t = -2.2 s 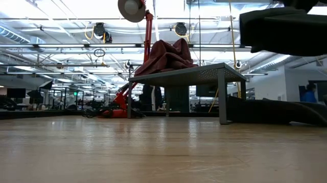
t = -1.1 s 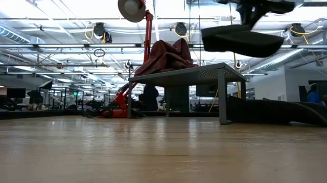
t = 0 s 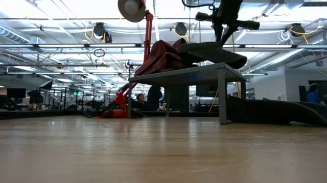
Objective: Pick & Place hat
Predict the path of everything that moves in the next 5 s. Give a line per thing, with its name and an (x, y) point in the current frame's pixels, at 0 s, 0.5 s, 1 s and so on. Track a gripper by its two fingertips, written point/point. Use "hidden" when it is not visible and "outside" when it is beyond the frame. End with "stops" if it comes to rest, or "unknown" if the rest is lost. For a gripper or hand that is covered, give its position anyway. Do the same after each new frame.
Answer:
dark green knit hat: (213, 55) (212, 59) (213, 62) stops
robot's right gripper: (218, 48)/(218, 48) (213, 56)/(214, 56) (210, 55)/(219, 57) (214, 43)/(225, 46) (236, 34)/(247, 38) (250, 28)/(258, 34) (266, 19)/(271, 27) (272, 24)/(276, 28) (289, 28)/(293, 31) (305, 68)/(307, 63) (301, 92)/(302, 87)

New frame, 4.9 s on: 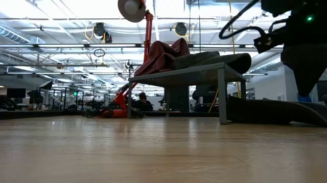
dark green knit hat: (276, 111) (276, 111) (283, 95) (290, 78) (271, 51) (215, 8) hidden hidden hidden hidden hidden
robot's right gripper: (305, 89)/(306, 84) (296, 109)/(298, 103) (313, 110)/(313, 108) outside outside outside outside outside outside outside outside

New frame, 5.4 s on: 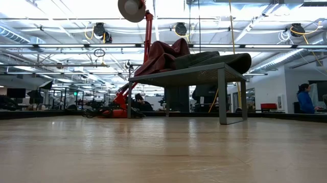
dark green knit hat: hidden hidden hidden hidden hidden hidden hidden hidden hidden (273, 0) (253, 1)

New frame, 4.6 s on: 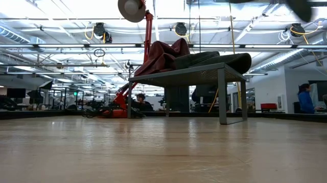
dark green knit hat: (273, 0) (248, 2) (231, 8) (227, 20) (223, 32) (220, 42) (219, 49) (218, 51) stops
robot's right gripper: outside outside outside outside (219, 7)/(218, 6) (207, 24)/(206, 24) (197, 42)/(195, 40) (204, 32)/(198, 26) (218, 17)/(228, 24) outside/(245, 6) (237, 11)/(253, 22)

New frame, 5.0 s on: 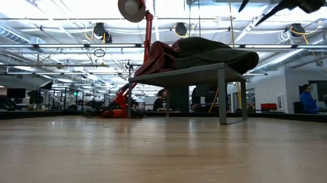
robot's right gripper: (237, 11)/(253, 22) (248, 38)/(261, 46) (243, 38)/(252, 47) (242, 40)/(252, 48) (247, 41)/(256, 49) (269, 23)/(276, 37) outside outside outside outside outside

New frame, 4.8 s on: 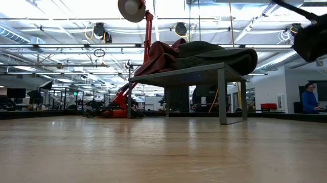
dark green knit hat: hidden (314, 51) (296, 16) (265, 4) hidden hidden hidden hidden hidden hidden hidden

